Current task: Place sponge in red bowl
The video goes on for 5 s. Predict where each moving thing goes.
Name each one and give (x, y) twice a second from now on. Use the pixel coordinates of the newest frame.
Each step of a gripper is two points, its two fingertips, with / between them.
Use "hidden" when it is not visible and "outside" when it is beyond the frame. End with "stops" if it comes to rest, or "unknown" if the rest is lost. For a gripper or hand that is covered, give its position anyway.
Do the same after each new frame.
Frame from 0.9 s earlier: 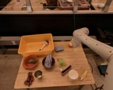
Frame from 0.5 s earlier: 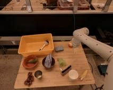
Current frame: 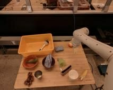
blue sponge: (59, 49) (59, 49) (59, 49) (59, 49) (59, 49) (59, 49) (59, 49) (59, 49) (62, 47) (62, 43) (56, 42)
robot's right gripper: (74, 52)/(70, 43) (74, 52)/(70, 43) (74, 52)/(70, 43) (71, 50)/(69, 40) (66, 48)/(64, 39) (63, 50)/(61, 42) (62, 51)/(60, 44) (62, 51)/(60, 47) (64, 50)/(63, 45) (66, 45)/(65, 40) (61, 43)/(59, 37)

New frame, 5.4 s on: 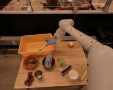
blue sponge: (52, 41) (48, 42) (46, 46) (46, 46) (39, 47) (32, 50) (28, 52) (27, 54) (26, 55) stops
robot's right gripper: (57, 43)/(54, 37) (53, 43)/(49, 38) (50, 47)/(47, 42) (49, 44)/(48, 44) (41, 44)/(40, 43) (33, 46)/(32, 46) (30, 48)/(30, 48) (28, 50)/(27, 49) (28, 51)/(27, 50) (29, 52)/(26, 50) (32, 54)/(22, 48)

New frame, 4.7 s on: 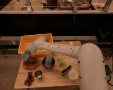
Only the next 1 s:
blue sponge: (26, 56) (26, 55) (29, 58)
robot's right gripper: (30, 53)/(24, 49) (32, 54)/(22, 48) (33, 54)/(23, 47)

